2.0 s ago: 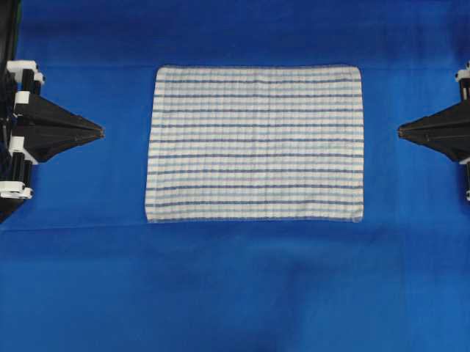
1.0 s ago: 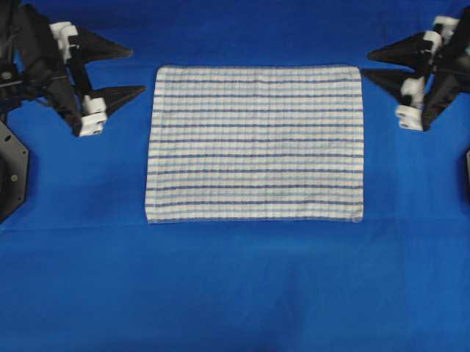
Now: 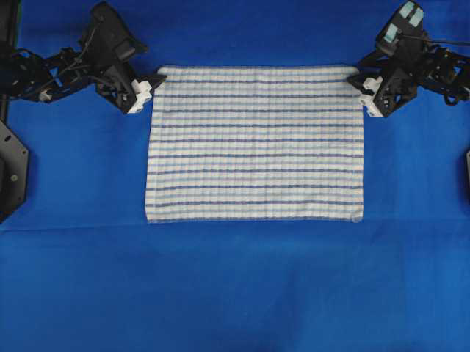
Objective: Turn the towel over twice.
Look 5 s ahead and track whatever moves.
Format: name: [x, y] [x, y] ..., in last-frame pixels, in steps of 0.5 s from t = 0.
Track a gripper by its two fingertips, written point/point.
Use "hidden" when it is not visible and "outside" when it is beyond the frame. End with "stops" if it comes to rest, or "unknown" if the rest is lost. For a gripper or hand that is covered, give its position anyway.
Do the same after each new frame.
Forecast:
blue-striped white towel: [256, 144] [256, 142] [256, 116] [258, 54] [261, 17] [262, 28] [260, 87] [259, 126] [258, 135] [258, 144] [258, 146]
robot's left gripper: [150, 42]/[171, 77] [156, 65]/[158, 69] [159, 30]/[162, 34] outside outside outside [153, 98]/[153, 104] [166, 168]/[165, 173] [161, 205]/[160, 210] [161, 203]/[159, 215] [166, 174]/[159, 223]
robot's right gripper: [346, 86]/[367, 58] [350, 78]/[358, 67] [353, 51]/[362, 40] outside outside outside [370, 85]/[376, 70] [353, 176]/[355, 161] [348, 211]/[349, 196] [353, 216]/[354, 197] [359, 207]/[361, 166]

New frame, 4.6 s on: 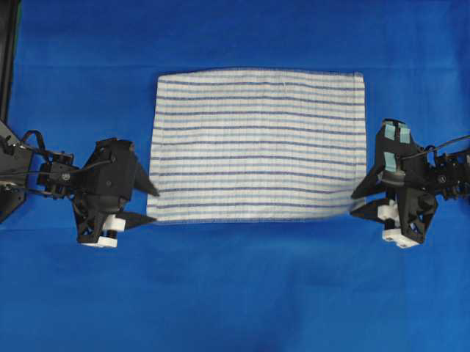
blue-striped white towel: [258, 146] [258, 146] [258, 146] [258, 146] [258, 146] [258, 146] [258, 145] [256, 128] [256, 77] [256, 30] [253, 11]
robot's left gripper: [163, 197]/[158, 223] [168, 158]/[162, 208] [153, 66]/[163, 116] [163, 52]/[177, 97] [164, 46]/[181, 84] [167, 60]/[176, 78] [166, 75]/[168, 79] [164, 65]/[166, 69] [161, 2]/[164, 6] outside outside
robot's right gripper: [353, 223]/[355, 190] [359, 192]/[362, 149] [363, 118]/[378, 80] [358, 94]/[378, 61] [346, 87]/[368, 60] [341, 94]/[361, 69] [348, 86]/[355, 76] [343, 71]/[351, 61] [352, 3]/outside outside outside

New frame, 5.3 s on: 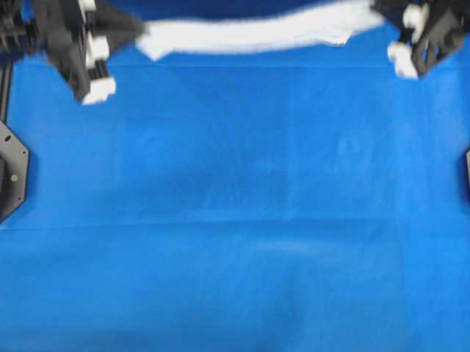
blue-striped white towel: [254, 34] [254, 87] [252, 121] [252, 136] [252, 143] stops
robot's left gripper: [153, 23]/[155, 29] [155, 131]/[155, 136] [160, 182]/[159, 187] [159, 196]/[158, 201] [163, 179]/[156, 222] [161, 132]/[159, 179] [124, 99]/[123, 153] [80, 107]/[79, 158] [75, 118]/[73, 167] [76, 118]/[73, 167] unknown
robot's right gripper: [370, 14]/outside [363, 127]/[369, 114] [353, 188]/[356, 175] [351, 201]/[354, 187] [341, 213]/[350, 173] [347, 172]/[359, 126] [393, 138]/[404, 85] [423, 145]/[432, 95] [420, 153]/[427, 108] [420, 153]/[427, 108] unknown

